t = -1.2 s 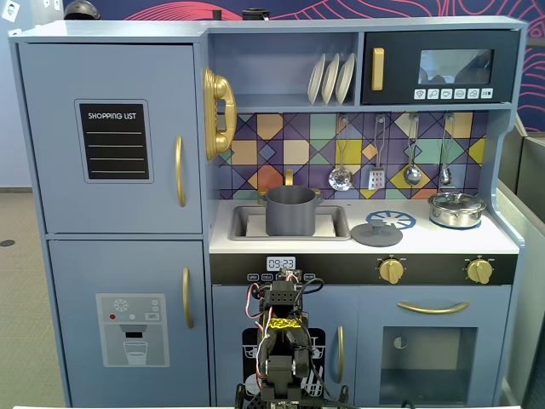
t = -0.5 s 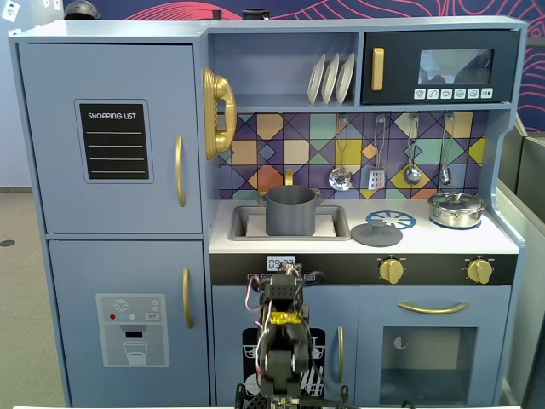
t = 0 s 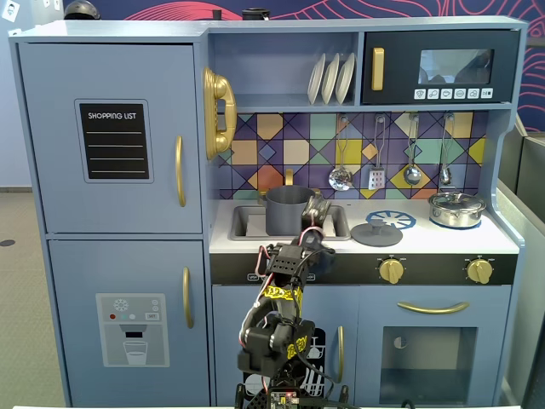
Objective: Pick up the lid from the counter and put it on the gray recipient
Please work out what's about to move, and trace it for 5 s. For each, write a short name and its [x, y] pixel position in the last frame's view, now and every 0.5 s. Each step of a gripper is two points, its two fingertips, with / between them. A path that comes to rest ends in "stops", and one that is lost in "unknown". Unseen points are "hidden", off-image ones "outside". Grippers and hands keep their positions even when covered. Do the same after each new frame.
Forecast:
gray pot lid: [376, 233] [376, 233] [376, 233] [376, 233] [377, 231] [364, 211] [323, 184] [294, 186] [290, 189] stops
black robot gripper: [317, 249]/[328, 249] [349, 222]/[371, 219] [364, 228]/[385, 224] [372, 228]/[393, 225] [373, 225]/[382, 224] [360, 205]/[369, 204] [318, 179]/[328, 179] [290, 181]/[299, 181] [285, 185]/[295, 185] stops

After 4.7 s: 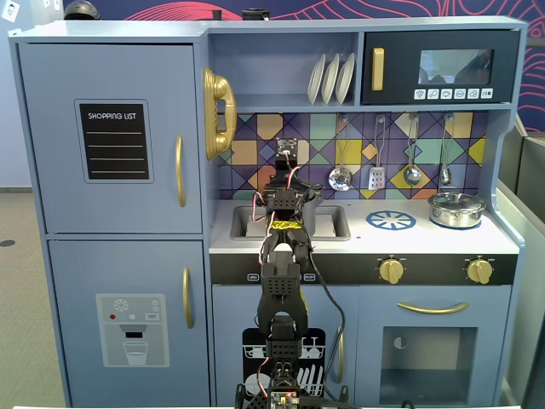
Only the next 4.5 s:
black robot gripper: [286, 186]/[295, 186] [287, 187]/[296, 187] [287, 187]/[296, 187] [286, 187]/[296, 187] [285, 187]/[305, 186] [281, 198]/[300, 197] [283, 262]/[296, 262] [283, 291]/[292, 291] [282, 297]/[288, 297] [280, 301]/[285, 301]

